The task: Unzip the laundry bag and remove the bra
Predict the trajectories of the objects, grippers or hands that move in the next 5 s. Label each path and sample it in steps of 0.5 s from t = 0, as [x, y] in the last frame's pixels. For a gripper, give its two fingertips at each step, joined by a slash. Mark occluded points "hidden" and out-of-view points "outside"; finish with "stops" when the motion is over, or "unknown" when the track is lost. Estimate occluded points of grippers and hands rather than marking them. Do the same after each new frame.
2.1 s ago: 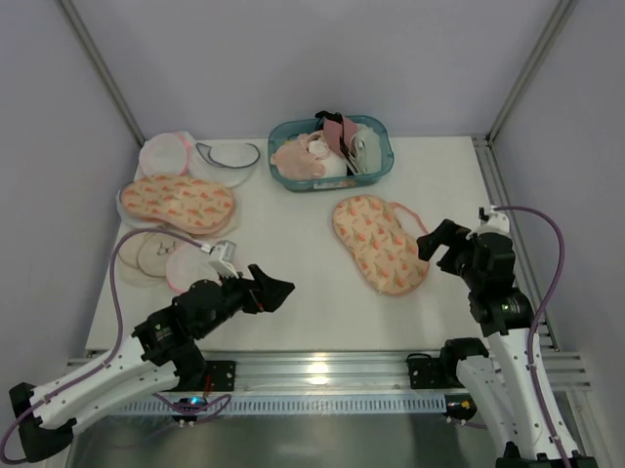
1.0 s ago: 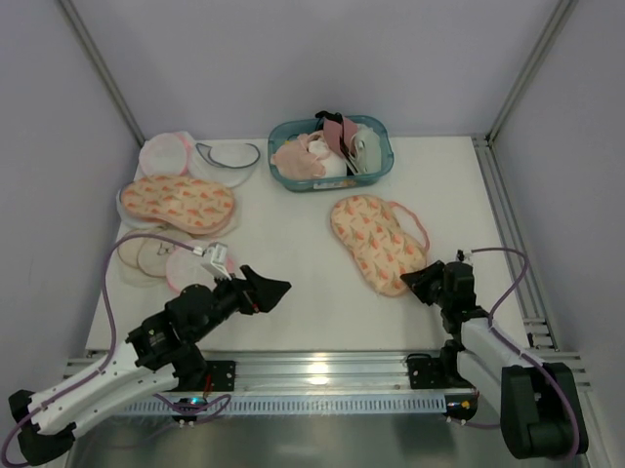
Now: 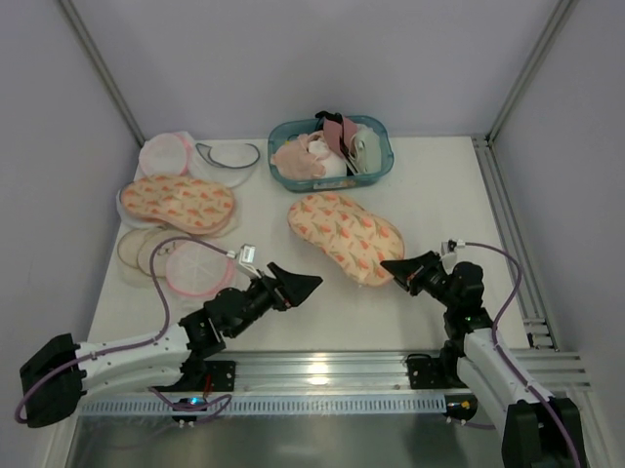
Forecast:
peach patterned laundry bag: [346, 237] [330, 242] [322, 243] [318, 239] [312, 244] [322, 253] [325, 253] [324, 253] [325, 257] [334, 268] [348, 276]
robot's left gripper: [305, 281]/[320, 277] [325, 263]/[340, 259] [331, 259]/[334, 258] [318, 257]/[319, 256] [315, 252]/[315, 252] [322, 264]/[322, 264] [326, 265]/[326, 265] [326, 266]/[327, 266] [322, 268]/[322, 268] [324, 280]/[325, 280] [332, 296]/[347, 298]
robot's right gripper: [382, 263]/[382, 264] [370, 266]/[370, 266] [364, 265]/[364, 266] [368, 256]/[386, 264] [355, 285]/[375, 281] [339, 297]/[353, 289] [331, 297]/[341, 291] [344, 286]/[345, 286] [362, 288]/[363, 288] [383, 287]/[383, 287] [390, 287]/[390, 287]

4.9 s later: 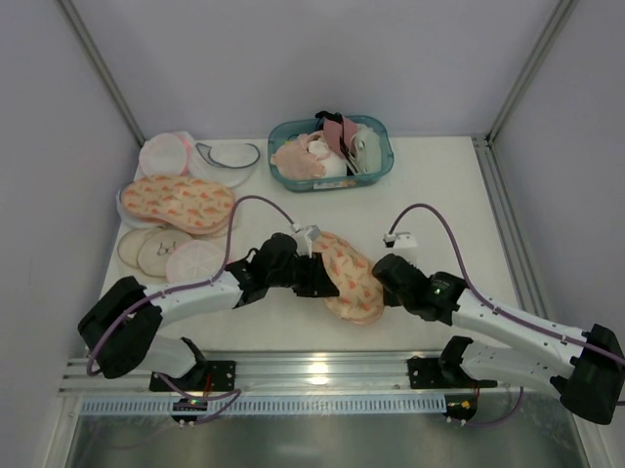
peach patterned laundry bag: [347, 277] [341, 272] [312, 265] [299, 249] [295, 250] [297, 250] [307, 248] [304, 253] [307, 264] [319, 265] [345, 270]
robot's left gripper: [334, 293]/[339, 293] [317, 288]/[341, 288] [281, 313]/[305, 302] [280, 316]/[297, 296] [276, 309]/[285, 283] [277, 282]/[280, 257] [284, 273]/[285, 265] [278, 272]/[278, 272] [270, 283]/[270, 283] [270, 284]/[270, 284] [286, 266]/[307, 253]
robot's right gripper: [389, 289]/[389, 289] [388, 284]/[389, 284] [346, 294]/[346, 294] [306, 288]/[306, 288] [296, 285]/[296, 285] [299, 296]/[299, 295] [300, 297]/[301, 297] [318, 292]/[318, 292] [355, 288]/[355, 288] [381, 272]/[381, 272] [401, 270]/[401, 270]

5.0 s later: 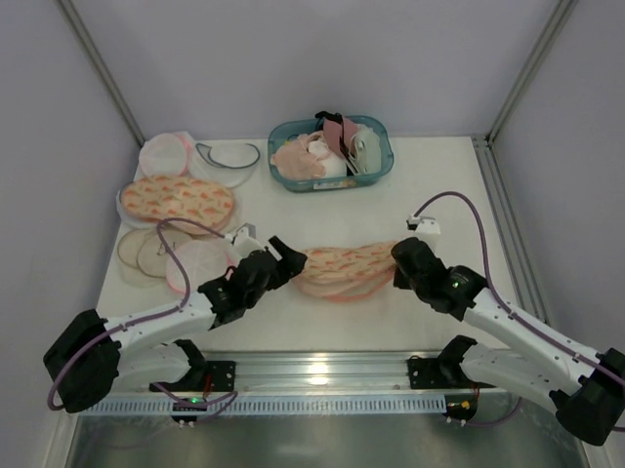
peach patterned laundry bag: [345, 270] [345, 274] [314, 262] [303, 260] [306, 259] [304, 257] [304, 260] [324, 263] [341, 268] [350, 272] [346, 273]
robot's left gripper: [285, 267]/[304, 255] [292, 272]/[312, 254] [301, 306]/[318, 285] [308, 301]/[324, 279] [318, 286]/[324, 277] [315, 277]/[315, 277] [306, 279]/[306, 279] [318, 288]/[318, 288] [330, 289]/[332, 288] [324, 294]/[339, 284] [289, 279]/[308, 265]
robot's right gripper: [400, 270]/[400, 270] [394, 279]/[394, 279] [336, 298]/[336, 297] [320, 302]/[320, 302] [322, 311]/[322, 311] [330, 307]/[330, 307] [353, 305]/[354, 305] [376, 287]/[376, 287] [385, 280]/[407, 279] [368, 275]/[394, 272] [331, 301]/[352, 289]

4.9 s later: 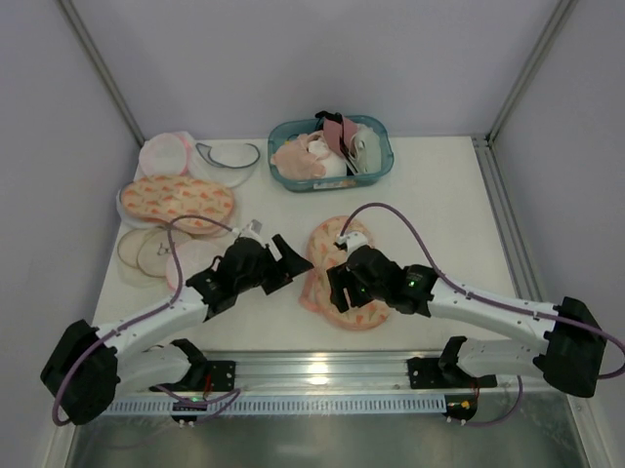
peach patterned laundry bag: [346, 273] [346, 273] [346, 273] [345, 274] [365, 263] [369, 260] [369, 260] [369, 260] [367, 261] [356, 267] [355, 267]
robot's left gripper: [292, 278]/[311, 265] [270, 290]/[290, 274] [266, 291]/[285, 274] [268, 293]/[288, 277] [271, 294]/[291, 278] stops
robot's right gripper: [332, 299]/[354, 287] [314, 307]/[333, 294] [326, 306]/[332, 302] [330, 293]/[331, 292] [421, 256]/[422, 257] [420, 243]/[454, 255] [402, 235]/[437, 238] [349, 258]/[377, 248] [351, 269]/[377, 264] [341, 274]/[350, 271] [346, 266]/[347, 266]

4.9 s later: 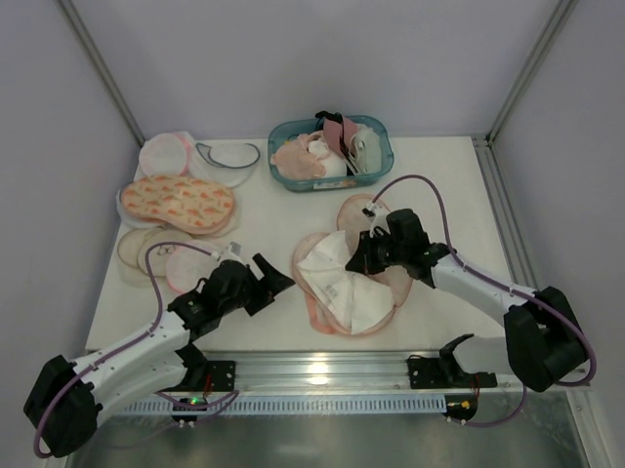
peach patterned laundry bag: [355, 267] [355, 267] [355, 267] [355, 267] [355, 267] [355, 267] [355, 267] [355, 267] [351, 272] [345, 284] [344, 286]
white bra: [344, 282] [335, 238] [326, 180] [323, 138] [327, 138] stops
robot's right gripper: [347, 267]/[347, 267] [339, 243]/[339, 243] [325, 158]/[326, 158] [317, 118]/[318, 118] [335, 126]/[336, 126] [333, 100]/[346, 103] [359, 98]/[377, 102] [396, 202]/[417, 207] [389, 252]/[390, 252] [340, 282]/[349, 276] [334, 276]/[351, 264]

